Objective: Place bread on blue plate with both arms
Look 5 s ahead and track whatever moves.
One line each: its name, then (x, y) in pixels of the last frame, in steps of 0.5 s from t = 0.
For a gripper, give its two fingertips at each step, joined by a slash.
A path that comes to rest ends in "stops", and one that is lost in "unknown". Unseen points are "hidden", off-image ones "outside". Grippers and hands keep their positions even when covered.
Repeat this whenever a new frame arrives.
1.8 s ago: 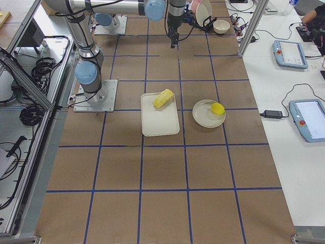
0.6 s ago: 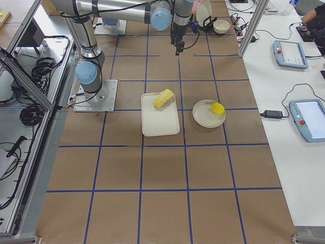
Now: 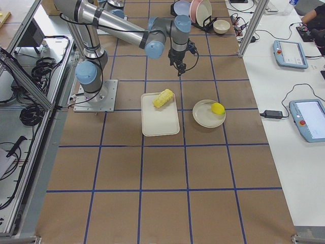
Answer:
yellow bread: (163, 98) (163, 98) (163, 98) (163, 98) (163, 98) (164, 97) (164, 96) (165, 94) (170, 85) (173, 71) (174, 59)
blue plate: (182, 9) (182, 9) (182, 9) (182, 8) (182, 5) (180, 6) (176, 9) (172, 13) (175, 25) (179, 38) (182, 48)
robot's left gripper: outside outside (186, 2)/(185, 3) (184, 4)/(184, 5) (184, 0)/(184, 1) outside outside (172, 2)/(172, 3) (176, 17)/(176, 18) (181, 31)/(181, 32) (183, 38)/(183, 38)
robot's right gripper: (171, 65)/(178, 75) (169, 83)/(177, 92) (164, 87)/(172, 96) (163, 89)/(171, 98) (163, 90)/(170, 100) (161, 92)/(168, 101) (164, 95)/(167, 99) (169, 93)/(170, 95) (174, 82)/(175, 83) (177, 65)/(178, 66) (177, 58)/(178, 60)

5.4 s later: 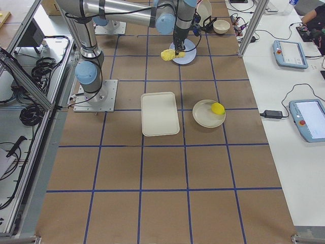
yellow bread: (172, 54) (175, 51) (178, 47) (181, 47) (184, 49) (185, 51) (186, 53) stops
robot's left gripper: (182, 40)/(182, 40) (185, 27)/(186, 30) (180, 7)/(181, 12) outside outside stops
robot's right gripper: (176, 53)/(176, 54) (175, 51)/(175, 52) (177, 47)/(178, 48) (186, 45)/(187, 46) (187, 46)/(188, 49) (187, 47)/(189, 51) (187, 44)/(191, 52) (188, 43)/(192, 51) (183, 40)/(186, 49) (179, 37)/(181, 47) (175, 38)/(178, 47)

